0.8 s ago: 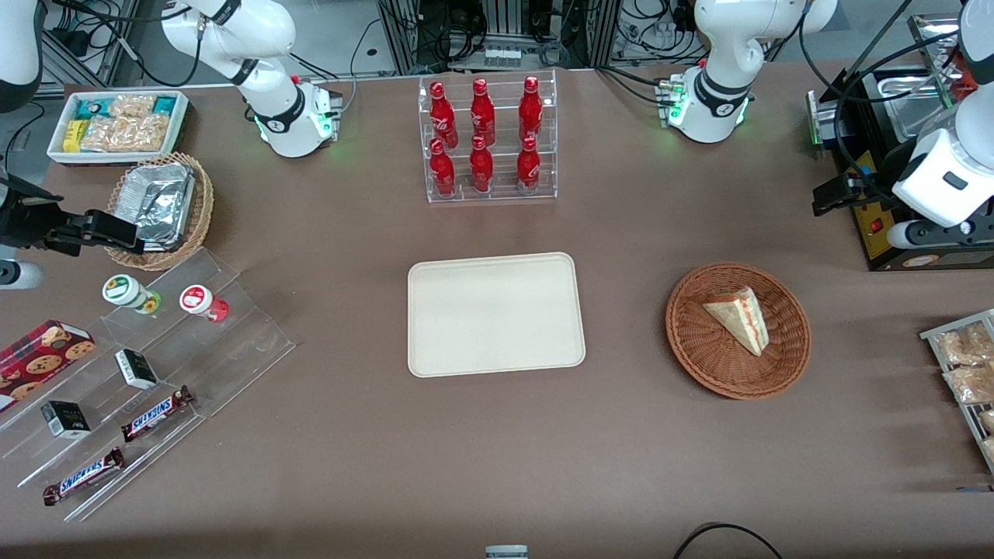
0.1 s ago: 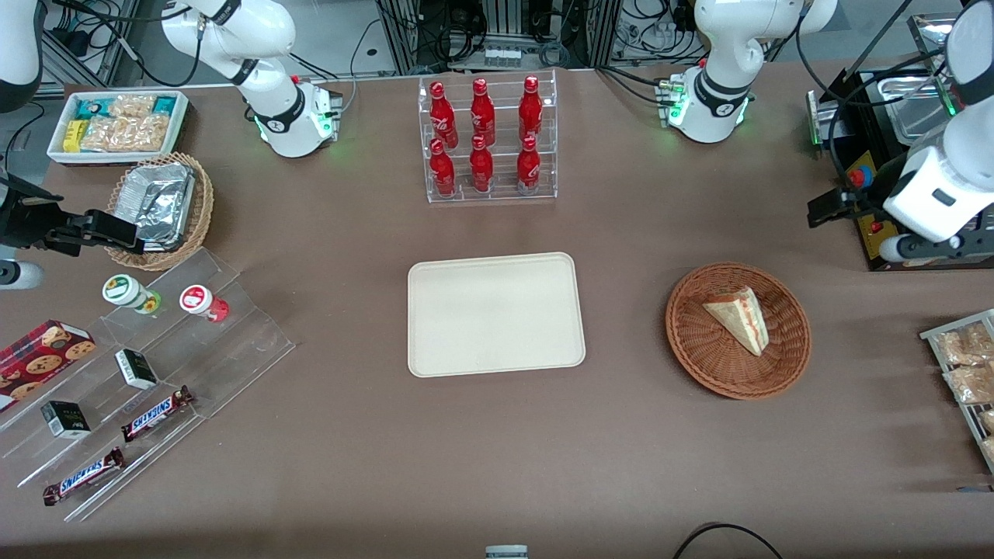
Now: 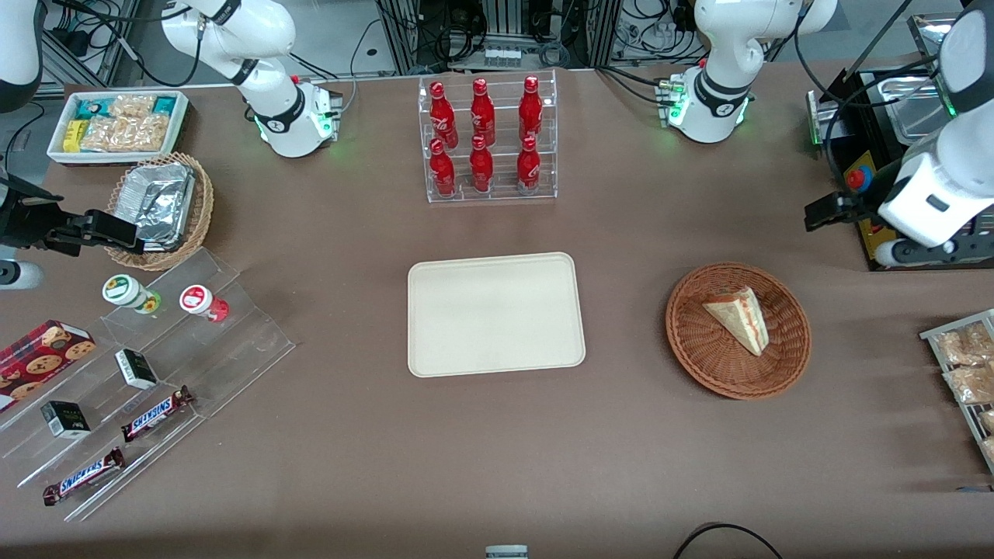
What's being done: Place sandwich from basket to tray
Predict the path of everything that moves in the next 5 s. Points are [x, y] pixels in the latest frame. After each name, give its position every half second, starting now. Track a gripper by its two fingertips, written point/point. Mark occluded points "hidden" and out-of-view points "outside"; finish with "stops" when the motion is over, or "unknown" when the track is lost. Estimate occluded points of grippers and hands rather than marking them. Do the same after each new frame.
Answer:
triangular sandwich: [741, 317] [741, 317] [741, 317] [741, 317] [741, 317] [741, 317] [741, 317] [741, 317] [742, 316] [728, 321] [680, 328]
gripper: [809, 225]/[869, 220] [787, 255]/[840, 248] [764, 284]/[810, 269] [755, 301]/[791, 275] [749, 310]/[780, 282] [740, 314]/[771, 287] [732, 317]/[762, 290] [726, 317]/[755, 291] [732, 307]/[743, 297] [732, 305]/[739, 300] [674, 306]/[681, 303]

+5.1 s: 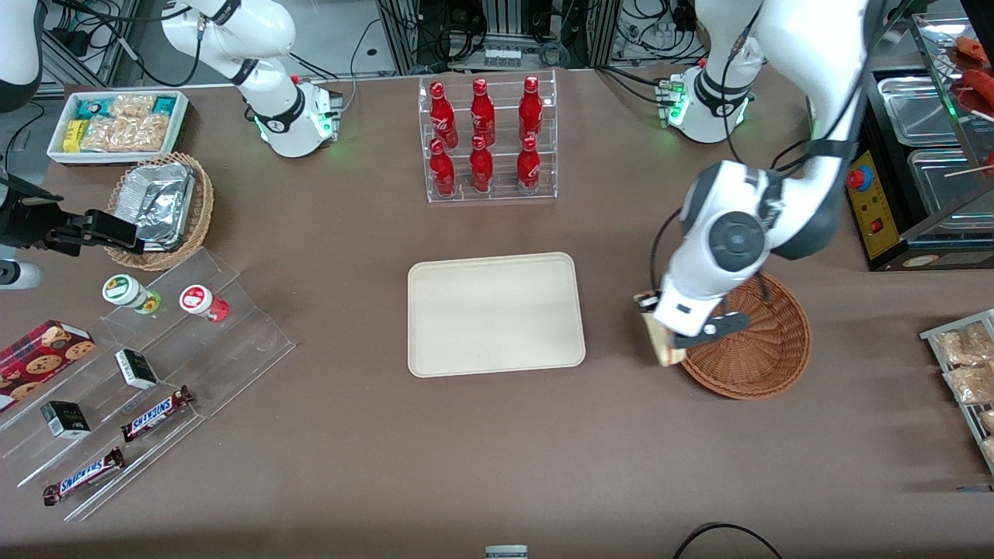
triangular sandwich: [666, 329] [584, 333] [539, 327] [507, 319] [500, 315] stops
gripper: [658, 307]/[665, 304] [580, 312]/[588, 311] [525, 304]/[532, 303] [499, 298]/[506, 297] [496, 290]/[502, 289] [499, 292]/[505, 291] [494, 294]/[513, 290] [478, 297]/[521, 287] [516, 293]/[567, 286] [626, 297]/[681, 298] [715, 278]/[772, 281]

